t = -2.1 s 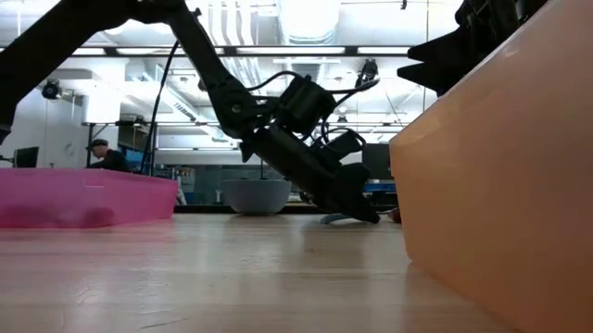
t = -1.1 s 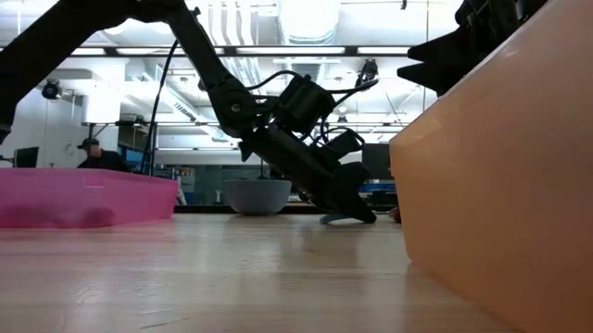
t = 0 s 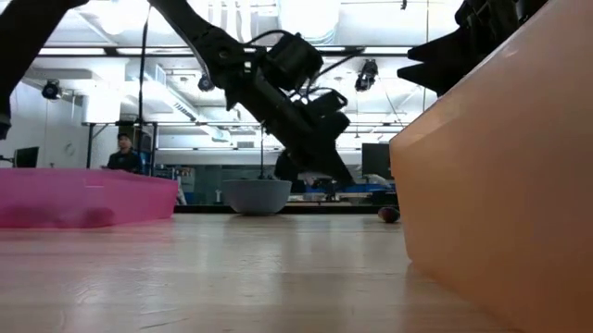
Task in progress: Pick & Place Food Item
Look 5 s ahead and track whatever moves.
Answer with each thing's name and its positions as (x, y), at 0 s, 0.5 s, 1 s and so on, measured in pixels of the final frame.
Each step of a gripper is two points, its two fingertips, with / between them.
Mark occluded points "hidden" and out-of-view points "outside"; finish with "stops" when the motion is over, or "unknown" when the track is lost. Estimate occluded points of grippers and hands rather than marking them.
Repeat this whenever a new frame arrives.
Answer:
gray-handled pink utensil: (326, 179) (258, 142) (182, 138) hidden hidden hidden hidden hidden hidden hidden hidden
robot's left gripper: (345, 179)/(347, 178) (294, 148)/(296, 147) (192, 131)/(195, 131) (117, 178)/(122, 178) (112, 196)/(116, 196) (104, 200)/(126, 198) (113, 190)/(141, 187) (154, 127)/(177, 122) (211, 78)/(228, 62) (223, 79)/(237, 63) (284, 114)/(297, 102)

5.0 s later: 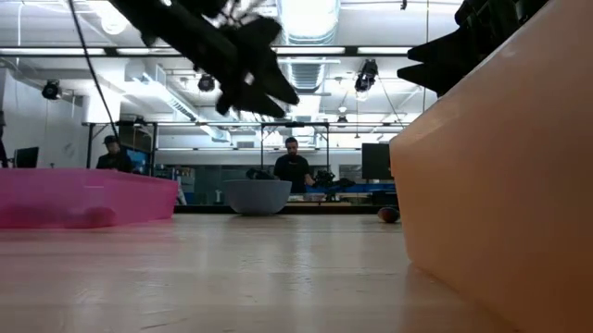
robot's left gripper: (284, 114)/(297, 102) (322, 129)/(334, 116) (273, 83)/(280, 72) (216, 75)/(218, 64) (209, 72)/(211, 59) (206, 82)/(207, 69) (204, 85)/(206, 72) stops
robot's right gripper: (405, 56)/(396, 74) (405, 56)/(396, 74) (405, 56)/(396, 74) (405, 56)/(396, 74) (405, 56)/(396, 73) (405, 56)/(396, 73) (403, 36)/(395, 68) (382, 54)/(390, 76) (361, 57)/(384, 81) (342, 119)/(378, 128) (358, 172)/(397, 171)

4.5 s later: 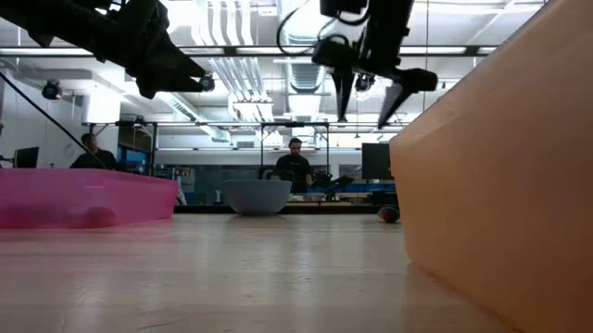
robot's right gripper: (342, 119)/(378, 128) (358, 172)/(397, 171) (363, 204)/(402, 200) (357, 181)/(393, 176) (368, 189)/(401, 187) (369, 198)/(395, 197) (344, 182)/(370, 185) (298, 188)/(333, 196) (300, 213)/(343, 219) (343, 211)/(390, 214) (357, 197)/(400, 205)

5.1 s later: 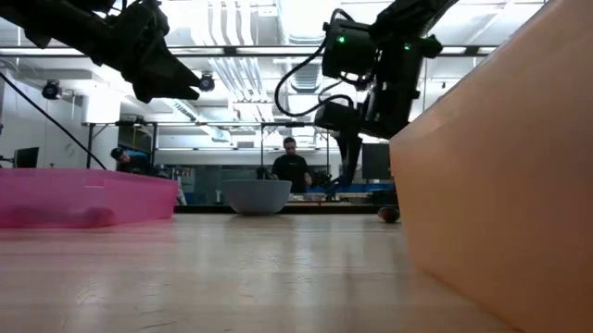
metal spoon: (390, 216) (390, 216) (390, 216) (388, 216) (372, 216) (370, 215) (338, 208) (281, 199) (225, 205) (193, 206) (194, 214)
robot's left gripper: (199, 96)/(200, 85) (199, 97)/(200, 85) (195, 102)/(196, 92) (195, 103)/(196, 92) (195, 102)/(196, 92) (195, 102)/(196, 92) (195, 102)/(196, 92) (195, 102)/(196, 92) (195, 103)/(195, 92) (193, 106)/(194, 96) (193, 108)/(193, 98)
robot's right gripper: (349, 190)/(390, 198) (359, 203)/(396, 205) (360, 222)/(397, 221) (359, 221)/(394, 220) (364, 222)/(381, 222) (371, 222)/(372, 222) (342, 216)/(343, 216) (269, 186)/(270, 187) (201, 205)/(202, 206) (185, 205)/(187, 205) (188, 215)/(189, 215)

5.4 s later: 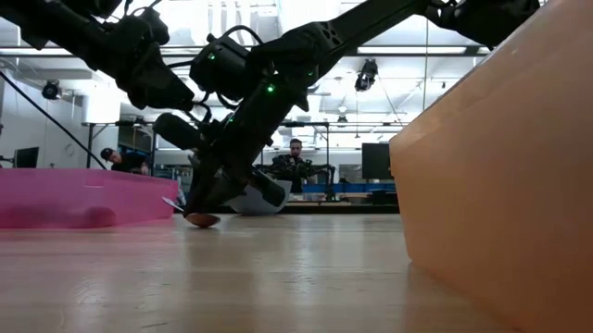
robot's left gripper: (192, 108)/(193, 98) (192, 109)/(193, 99) (193, 107)/(193, 97) (191, 110)/(191, 101) (189, 113)/(189, 104) (188, 114)/(188, 105) (186, 117)/(186, 109) (186, 118)/(185, 109) (185, 118)/(186, 108) (177, 114)/(177, 100) (186, 155)/(180, 153)
robot's right gripper: (187, 215)/(189, 216) (180, 211)/(195, 218) (199, 198)/(219, 206) (231, 140)/(248, 150) (297, 74)/(306, 88) (359, 38)/(361, 52) (375, 24)/(375, 38) (369, 39)/(370, 52) (366, 49)/(367, 61) stops

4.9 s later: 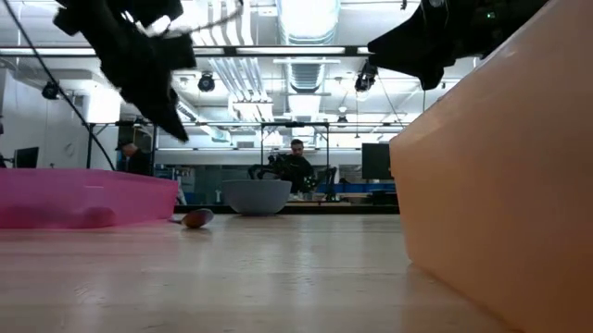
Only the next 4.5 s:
metal spoon: (193, 219) (193, 219) (193, 219) (193, 219) (191, 220) (195, 220) (205, 212) (213, 199) (211, 173) (165, 139)
robot's left gripper: (187, 139)/(183, 133) (198, 190)/(181, 199) (205, 214)/(180, 225) (203, 220)/(185, 227) (191, 225)/(188, 226) (197, 223)/(196, 223) (216, 211)/(216, 211) (221, 203)/(221, 203) (215, 178)/(215, 178) (188, 133)/(189, 133)

